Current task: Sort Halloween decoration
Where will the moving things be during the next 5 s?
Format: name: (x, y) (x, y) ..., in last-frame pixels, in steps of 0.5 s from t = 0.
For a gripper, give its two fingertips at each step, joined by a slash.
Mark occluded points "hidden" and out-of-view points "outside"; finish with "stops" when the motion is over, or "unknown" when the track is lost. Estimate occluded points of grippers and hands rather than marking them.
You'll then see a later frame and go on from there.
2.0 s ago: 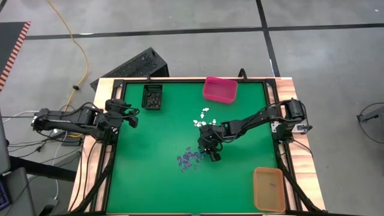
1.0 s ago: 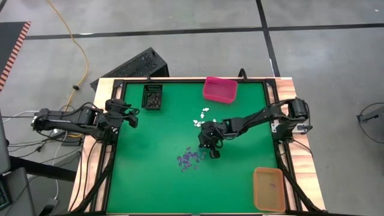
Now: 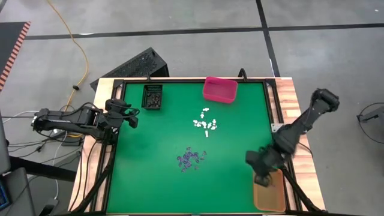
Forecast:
robot's right gripper: (257, 176)/(257, 176) (265, 185)/(266, 182) (256, 183)/(257, 178) (227, 152)/(228, 146) (200, 147)/(200, 142) (195, 158)/(193, 153) (195, 155)/(194, 150) stops

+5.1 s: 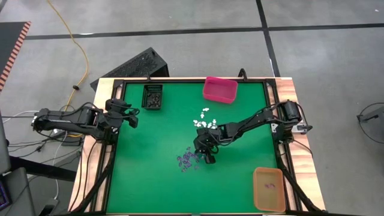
purple decoration piece: (197, 154) (197, 154) hidden hidden hidden hidden hidden (260, 185) stops
robot's right gripper: (195, 153)/(195, 152) (196, 151)/(196, 151) (205, 145)/(205, 145) (228, 157)/(228, 157) (254, 176)/(254, 176) (269, 183)/(269, 183) (264, 182)/(264, 182) (263, 185)/(265, 182) (238, 162)/(240, 158) (206, 142)/(209, 139) (202, 150)/(205, 146)

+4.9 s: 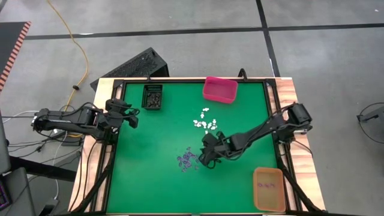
robot's right gripper: (200, 150)/(204, 145) (205, 152)/(208, 147) (203, 153)/(206, 149) (205, 153)/(207, 150) (206, 152)/(206, 152) (202, 156)/(202, 156) (211, 175)/(211, 175) (239, 202)/(239, 202) (268, 197)/(268, 197) (270, 191)/(271, 190) (261, 190)/(263, 188)

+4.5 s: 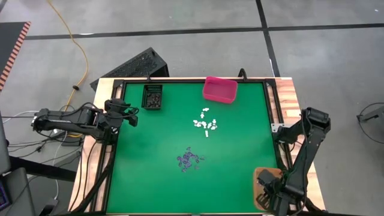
robot's right gripper: (270, 191)/(271, 190) (261, 190)/(263, 188) (214, 164)/(215, 161) (202, 161)/(203, 157) (201, 160)/(203, 153) (202, 162)/(203, 157) (203, 159)/(203, 159) (207, 162)/(207, 162) (239, 173)/(239, 173) (270, 184)/(270, 184) (273, 189)/(277, 184)

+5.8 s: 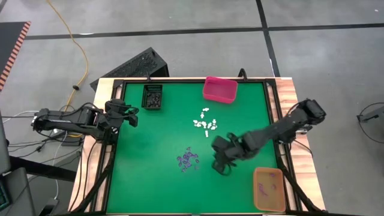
robot's right gripper: (214, 157)/(216, 153) (199, 162)/(200, 158) (196, 163)/(198, 158) (196, 163)/(197, 158) (196, 162)/(196, 161) (196, 163)/(196, 163) (211, 173)/(211, 173) (246, 187)/(246, 187) (271, 188)/(272, 188) (270, 188)/(272, 186) (259, 190)/(262, 188)

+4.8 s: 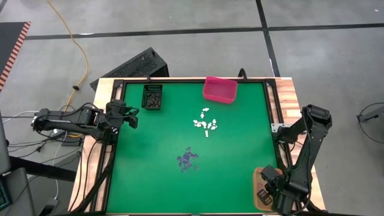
robot's right gripper: (269, 188)/(272, 186) (234, 180)/(236, 177) (206, 143)/(207, 140) (198, 152)/(199, 147) (196, 157)/(199, 151) (193, 158)/(195, 152) (195, 157)/(197, 152) (197, 156)/(197, 156) (201, 154)/(201, 154) (220, 159)/(220, 159) (252, 172)/(252, 172)

